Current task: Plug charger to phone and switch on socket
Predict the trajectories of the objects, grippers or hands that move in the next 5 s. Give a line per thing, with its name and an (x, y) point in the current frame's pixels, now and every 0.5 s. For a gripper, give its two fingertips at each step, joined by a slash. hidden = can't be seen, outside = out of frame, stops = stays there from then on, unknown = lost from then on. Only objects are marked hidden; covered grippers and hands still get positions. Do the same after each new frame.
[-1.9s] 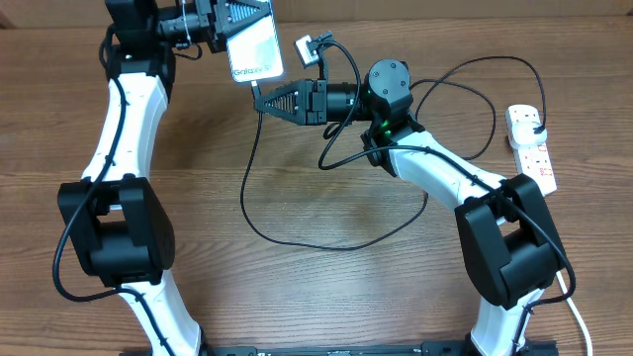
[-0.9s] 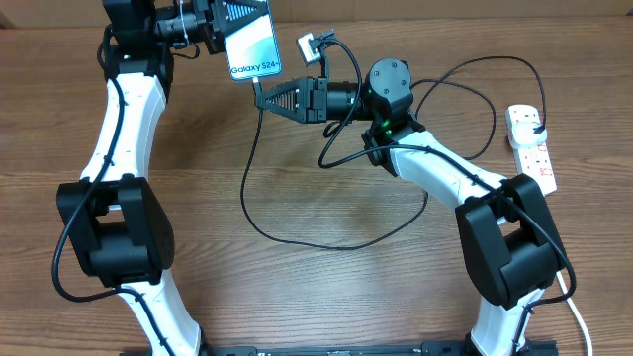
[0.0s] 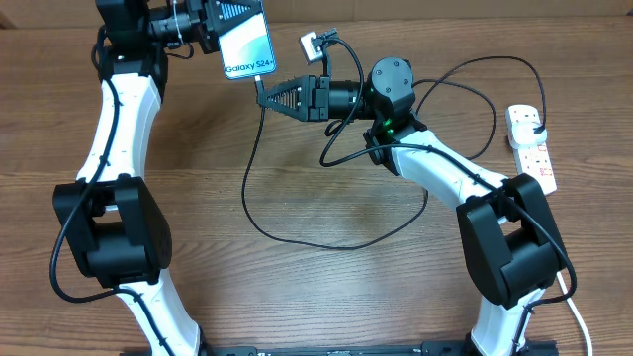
Galaxy smartphone: (242, 34) (245, 35) (249, 35) (252, 35) (252, 39) (251, 42) (244, 42) (237, 45) (242, 60) (284, 100) (313, 132)
black charging cable: (393, 152) (393, 152) (393, 152) (393, 152) (392, 153) (392, 153) (390, 153) (388, 154) (389, 158) (397, 170) (404, 179)
robot's left gripper: (259, 9)/(259, 9) (262, 10)/(262, 9) (265, 10)/(264, 9) (271, 10)/(271, 9) (272, 15)/(272, 15) (272, 17)/(272, 16) (271, 19)/(271, 19) (249, 15)/(249, 15) (257, 39)/(257, 39) (305, 91)/(305, 91) (326, 125)/(326, 125)
robot's right gripper: (262, 97)/(262, 97) (262, 97)/(262, 97) (262, 97)/(262, 97) (263, 97)/(263, 97) (262, 101)/(262, 101) (262, 102)/(262, 102) (263, 94)/(265, 96) (316, 84)/(329, 111) (362, 121)/(396, 146) (381, 113)/(419, 138) (380, 118)/(419, 141)

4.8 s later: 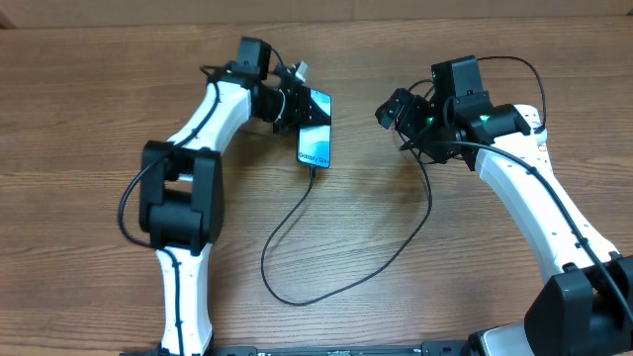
Galaxy smartphone: (315, 128) (312, 138) (314, 142) stops
robot's left gripper: (328, 121)/(328, 120) (323, 132)/(323, 132) (323, 134)/(323, 133) (320, 135)/(323, 134) (318, 136)/(325, 133) (318, 137)/(325, 134) (318, 137)/(325, 134) (316, 137)/(332, 130) (306, 138)/(340, 123) (306, 138)/(340, 123) (298, 140)/(333, 125)

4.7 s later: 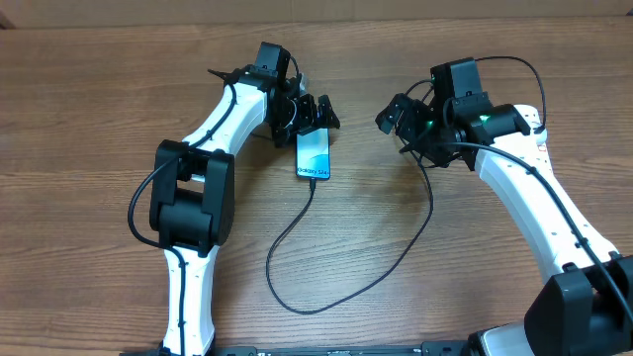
robot's left gripper: (302, 140)/(337, 124) (295, 141)/(331, 126) (275, 139)/(313, 126) (214, 92)/(270, 88) (206, 90)/(264, 85) stops
robot's right gripper: (380, 121)/(419, 144) (380, 121)/(419, 144) (384, 122)/(424, 146) (384, 124)/(424, 147) (385, 126)/(425, 149) (461, 117)/(504, 145) (578, 111)/(614, 150) (553, 113)/(586, 147) (526, 117)/(558, 146) (515, 113)/(546, 139) (513, 114)/(544, 140)

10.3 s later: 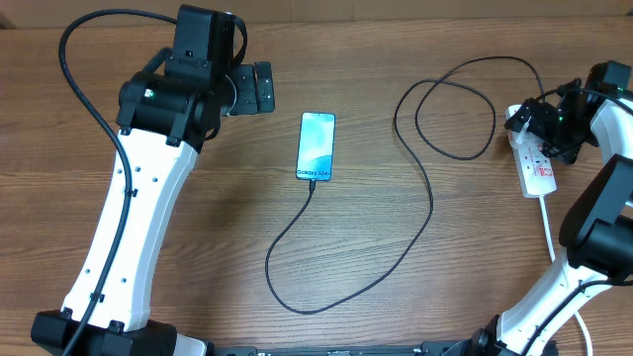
robot's left gripper: (205, 90)/(263, 85) (205, 90)/(263, 85) (205, 90)/(263, 85) (205, 90)/(263, 85) (205, 90)/(263, 85) (205, 90)/(263, 85) (205, 90)/(263, 85) (204, 93)/(261, 89) (179, 90)/(241, 84) (148, 109)/(217, 113) (136, 137)/(205, 135)
robot's right gripper: (507, 125)/(542, 147) (505, 125)/(541, 147) (503, 123)/(538, 145) (498, 126)/(532, 151) (535, 108)/(576, 141) (544, 100)/(585, 135) stops

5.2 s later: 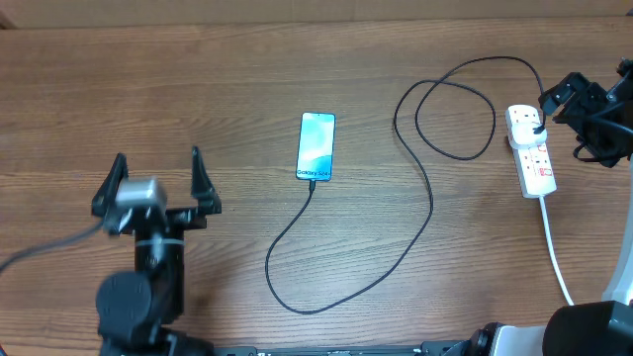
robot's left gripper: (127, 155)/(196, 149) (143, 195)/(203, 189) (157, 201)/(213, 195) (173, 209)/(226, 207) (168, 209)/(222, 208) stops
robot's right gripper: (544, 100)/(585, 135) (543, 100)/(585, 135) (544, 100)/(585, 135) (543, 100)/(585, 135) (543, 100)/(585, 135) (543, 100)/(585, 135) (544, 100)/(585, 135) (544, 100)/(585, 135) (543, 100)/(585, 135) (532, 85)/(576, 115) (493, 111)/(541, 123)

